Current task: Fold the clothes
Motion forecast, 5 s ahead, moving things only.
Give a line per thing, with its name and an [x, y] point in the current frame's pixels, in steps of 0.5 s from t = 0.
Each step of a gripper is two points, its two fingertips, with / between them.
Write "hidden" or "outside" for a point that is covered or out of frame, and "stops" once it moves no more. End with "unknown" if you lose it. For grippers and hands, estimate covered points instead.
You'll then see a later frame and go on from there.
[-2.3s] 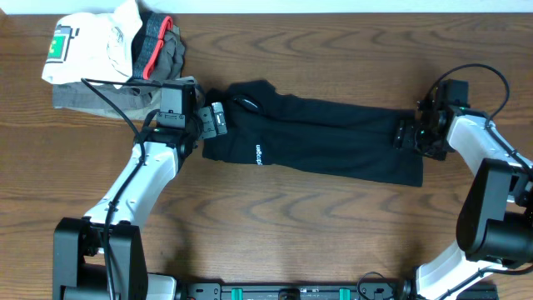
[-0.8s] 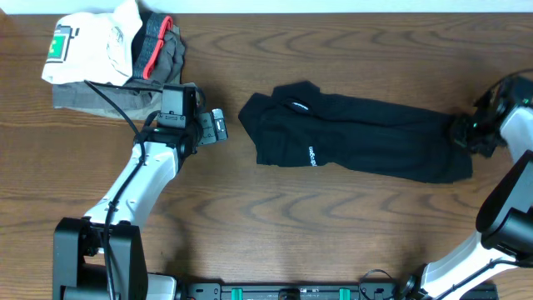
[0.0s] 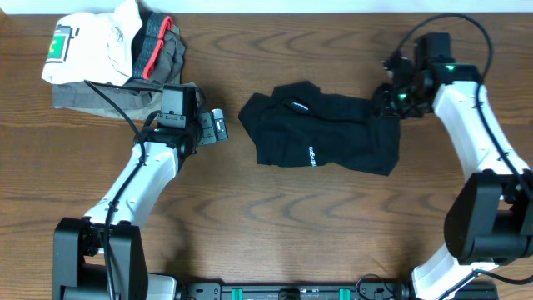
robot's left gripper: [183, 129]/[219, 122] [183, 129]/[219, 122] [183, 129]/[219, 122] [183, 129]/[219, 122] [183, 129]/[219, 122] [183, 129]/[219, 122] [190, 123]/[227, 120] [223, 108]/[253, 117] [237, 113]/[259, 121] [239, 113]/[256, 118] [236, 113]/[252, 118]
robot's right gripper: [371, 109]/[373, 109] [344, 111]/[351, 111] [334, 121]/[354, 119] [345, 132]/[364, 130] [354, 138]/[354, 138] [306, 151]/[317, 146] [309, 130]/[328, 123] [344, 114]/[368, 109] stops

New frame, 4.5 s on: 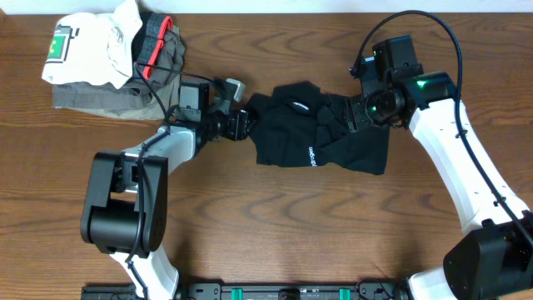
black garment with white lettering: [315, 130] [315, 130] [316, 130] [317, 131] [303, 130] [287, 130] [284, 127] [299, 125] [314, 128] stops
robot's left gripper: [239, 113]/[256, 118] [236, 113]/[252, 118] [247, 119]/[257, 123] [248, 128]/[251, 129] [229, 124]/[230, 124] [210, 124]/[210, 124] [205, 110]/[206, 110] [259, 100]/[259, 100] [342, 119]/[343, 120] [352, 121]/[366, 141] [346, 105]/[371, 135]
robot's right gripper: [345, 117]/[369, 111] [344, 114]/[369, 109] [344, 114]/[369, 108] [344, 114]/[369, 108] [355, 104]/[355, 104] [338, 113]/[338, 113] [341, 126]/[341, 126] [339, 128]/[339, 128] [339, 128]/[339, 128] [343, 127]/[343, 127] [372, 92]/[380, 92]

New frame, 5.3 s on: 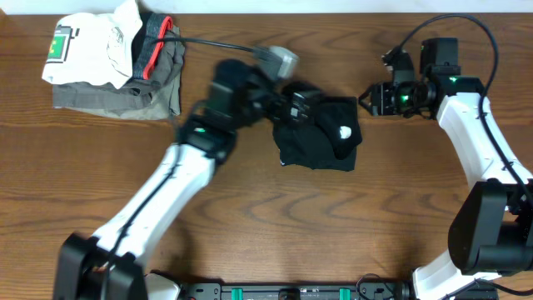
robot's left gripper: [281, 71]/[314, 91] [245, 78]/[279, 91] [241, 81]/[276, 95] [241, 84]/[275, 98] [234, 81]/[270, 95] [231, 81]/[268, 94] [230, 81]/[267, 94] [254, 95]/[288, 113] [280, 124]/[305, 149] [273, 133]/[295, 161] [271, 138]/[294, 165]
robot's right gripper: [358, 101]/[376, 100] [342, 110]/[343, 110] [369, 102]/[369, 102] [363, 121]/[376, 120] [372, 76]/[372, 76] [331, 111]/[331, 111] [333, 118]/[334, 118] [351, 63]/[386, 53] [371, 85]/[405, 82] stops

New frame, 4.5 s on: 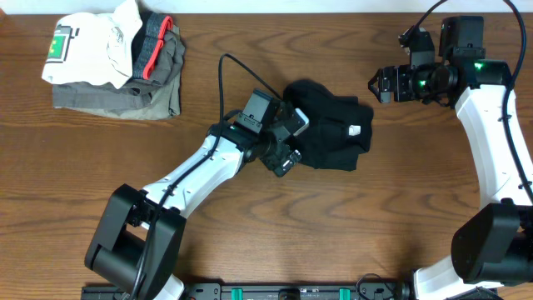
black garment with white lettering: [326, 127] [326, 127] [326, 127] [326, 127] [326, 127] [294, 122] [270, 116] [267, 115] [267, 115] [269, 112] [271, 101]
robot's left gripper: [273, 133]/[296, 160] [271, 138]/[294, 165] [275, 127]/[297, 153] [274, 141]/[294, 161] [292, 148]/[297, 153] [261, 122]/[262, 122] [184, 74]/[219, 88] [255, 108]/[279, 139] [259, 125]/[277, 158] [261, 126]/[278, 158] [274, 114]/[285, 135]

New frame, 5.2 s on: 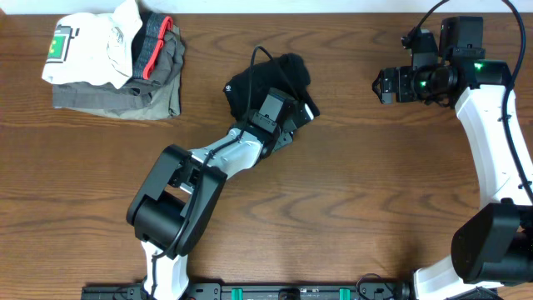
black garment with white lettering: [272, 96] [268, 93] [266, 91] [248, 83] [163, 50] [86, 25] [53, 34] [72, 39] [92, 43] [94, 42] [101, 41]
robot's left gripper: [274, 116]/[280, 127] [273, 116]/[274, 117] [265, 88]/[266, 90] [254, 75]/[256, 76] [200, 12]/[201, 13] outside [44, 20]/[46, 20] [80, 24]/[84, 25] [131, 17]/[170, 28] outside [52, 37]/[86, 19]
robot's right gripper: [375, 86]/[412, 83] [375, 87]/[412, 84] [375, 87]/[412, 84] [374, 89]/[411, 86] [373, 89]/[410, 86] [371, 88]/[407, 85] [372, 97]/[408, 96] [366, 95]/[402, 93] [365, 94]/[401, 91] [365, 91]/[401, 88] [357, 93]/[393, 89]

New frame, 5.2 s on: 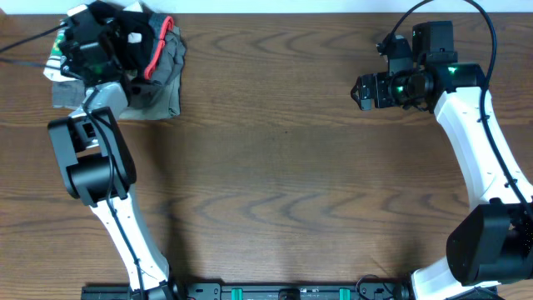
robot's left gripper: [72, 39]/[107, 23] [75, 38]/[112, 26] outside [3, 5]/outside [20, 30]/[80, 15] [38, 62]/[96, 52] [42, 70]/[99, 61] [42, 70]/[99, 61] [42, 70]/[99, 61] [42, 70]/[99, 61] [60, 88]/[121, 80]
robot's right gripper: [354, 93]/[390, 88] [353, 79]/[390, 72] [372, 26]/[414, 18] outside [401, 46]/[453, 38] [406, 97]/[463, 86] [384, 160]/[431, 152] [382, 170]/[428, 163] stops

